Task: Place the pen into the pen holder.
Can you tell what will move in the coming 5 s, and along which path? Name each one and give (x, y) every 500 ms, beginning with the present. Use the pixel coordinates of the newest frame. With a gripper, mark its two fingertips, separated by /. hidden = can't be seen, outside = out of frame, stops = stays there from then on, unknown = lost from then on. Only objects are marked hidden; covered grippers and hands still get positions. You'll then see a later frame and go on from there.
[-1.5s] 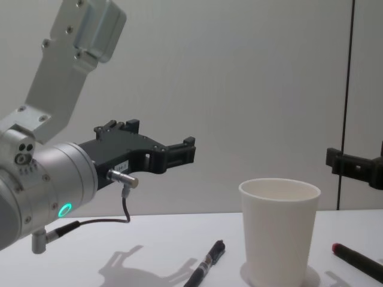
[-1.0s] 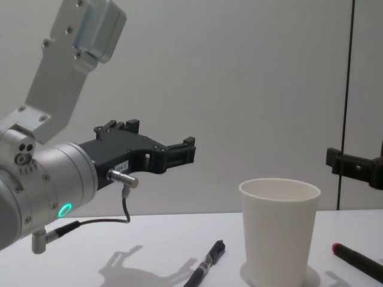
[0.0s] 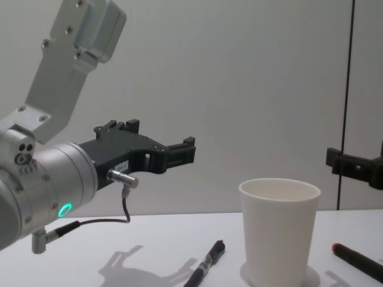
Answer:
right gripper: (331, 158)/(382, 149) (331, 158)/(382, 149) (331, 158)/(382, 149) (331, 158)/(382, 149) (331, 158)/(382, 149) (331, 158)/(382, 149) (331, 158)/(382, 149) (331, 158)/(382, 149) (330, 154)/(382, 146) (328, 134)/(380, 127) (333, 126)/(381, 117)

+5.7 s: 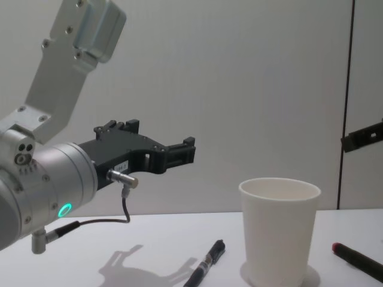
right gripper: (345, 144)/(382, 127) (343, 171)/(381, 151) (336, 201)/(371, 184) (333, 223)/(367, 209) (334, 246)/(369, 232) (335, 260)/(371, 246) (335, 265)/(371, 251) (336, 265)/(371, 251) (337, 265)/(370, 251) (339, 264)/(368, 252) (342, 264)/(367, 253)

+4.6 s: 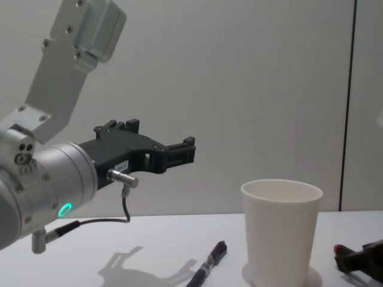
black marker with red ends: (376, 272) (376, 272) (377, 273) (377, 273) (375, 264) (374, 254) (372, 245) (372, 187) (373, 138) (342, 137) (295, 111)
right gripper: (339, 264)/(368, 252) (342, 264)/(366, 253) (346, 263)/(364, 254) (349, 263)/(363, 255) (348, 253)/(361, 246) (347, 242)/(359, 236) (346, 232)/(357, 226) (341, 171)/(352, 166) (341, 118)/(352, 112) (308, 115)/(321, 108) (263, 88)/(277, 81)

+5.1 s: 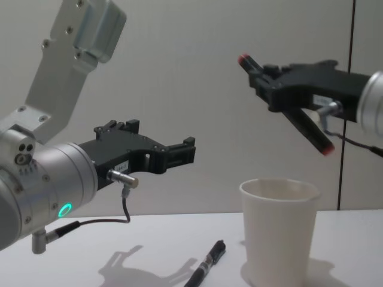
black marker with red ends: (285, 105) (271, 123) (258, 141) (252, 162) (261, 185) (275, 203) (280, 211) (282, 211) stops
white paper cup: (279, 233) (279, 233) (279, 233) (280, 233) (283, 234) (287, 235) (289, 236) (292, 231) (297, 228) stops
right gripper: (254, 81)/(267, 74) (241, 98)/(255, 91) (228, 115)/(242, 109) (224, 137)/(237, 130) (234, 159)/(248, 152) (234, 166)/(261, 159) (226, 172)/(269, 156) (223, 171)/(271, 153) (239, 126)/(290, 115) (298, 61)/(347, 61) (350, 78)/(382, 78)

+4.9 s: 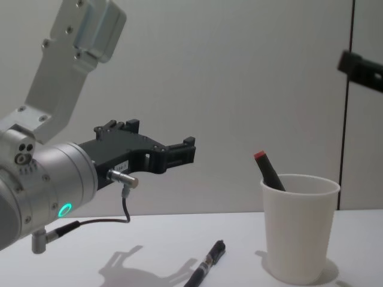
left gripper: (134, 129)/(190, 148) (134, 129)/(190, 148) (140, 144)/(197, 162) (149, 163)/(208, 181) (158, 177)/(217, 195) (160, 185)/(219, 202) (157, 193)/(216, 210) (154, 201)/(213, 217) (157, 209)/(217, 226) (166, 220)/(225, 239) (169, 238)/(229, 258)
right gripper: (344, 63)/(382, 65) (376, 137)/(382, 133) outside outside outside outside outside outside outside outside outside

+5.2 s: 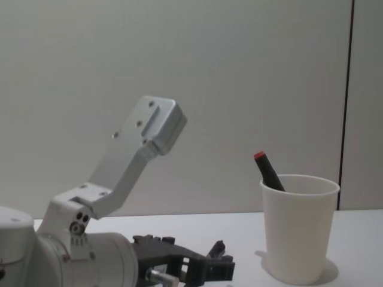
black gel pen: (202, 271) (202, 271) (202, 271) (202, 271) (201, 271) (199, 271) (198, 271) (193, 263) (179, 223) (166, 165) (155, 105)
left gripper: (169, 246)/(229, 267) (167, 259)/(226, 280) (164, 268)/(223, 286) (164, 270)/(219, 286) (174, 273)/(208, 285) (181, 276)/(195, 283) (182, 277)/(193, 283) (178, 269)/(189, 274) (164, 230)/(175, 234) (152, 174)/(163, 177) (141, 115)/(153, 118)

